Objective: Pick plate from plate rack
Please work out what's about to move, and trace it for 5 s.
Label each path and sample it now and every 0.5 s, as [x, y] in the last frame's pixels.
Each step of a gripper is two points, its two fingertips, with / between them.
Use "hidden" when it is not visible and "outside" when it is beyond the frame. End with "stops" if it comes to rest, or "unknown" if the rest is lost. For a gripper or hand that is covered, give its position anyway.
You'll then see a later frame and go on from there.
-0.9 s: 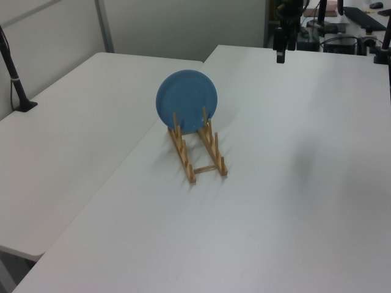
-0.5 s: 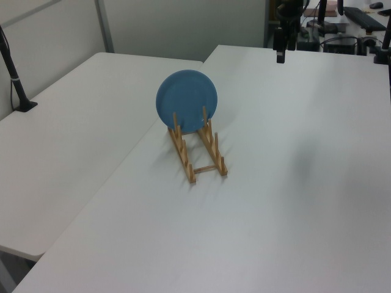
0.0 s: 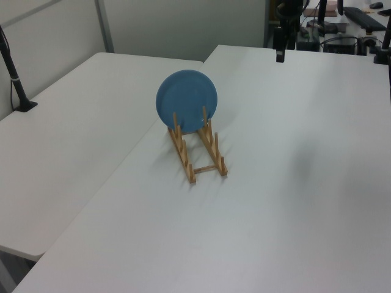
blue plate: [186, 101] [186, 101] [186, 101] [186, 101] [186, 101] [186, 101] [186, 101] [182, 98] [175, 82] [184, 68] [222, 73]
gripper: [291, 51]/[280, 62] [263, 44]/[250, 53] [227, 59]/[208, 72] [209, 58]/[196, 71] [204, 66]/[196, 77] [201, 69]/[197, 76] [202, 68]/[196, 76] [199, 73]/[196, 77] [194, 62]/[193, 63] [203, 39]/[202, 40] [232, 56]/[232, 57]

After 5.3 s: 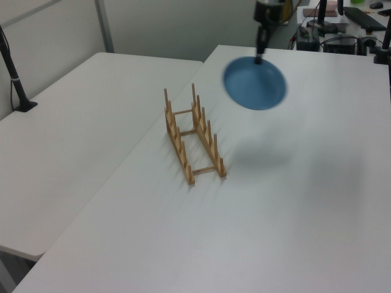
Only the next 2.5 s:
blue plate: [255, 83] [296, 112] [307, 139] [309, 141] stops
gripper: [258, 64]/[258, 65] [287, 97]/[288, 97] [294, 126]/[294, 126] [288, 119]/[296, 123] [276, 70]/[277, 79] [291, 45]/[282, 57]

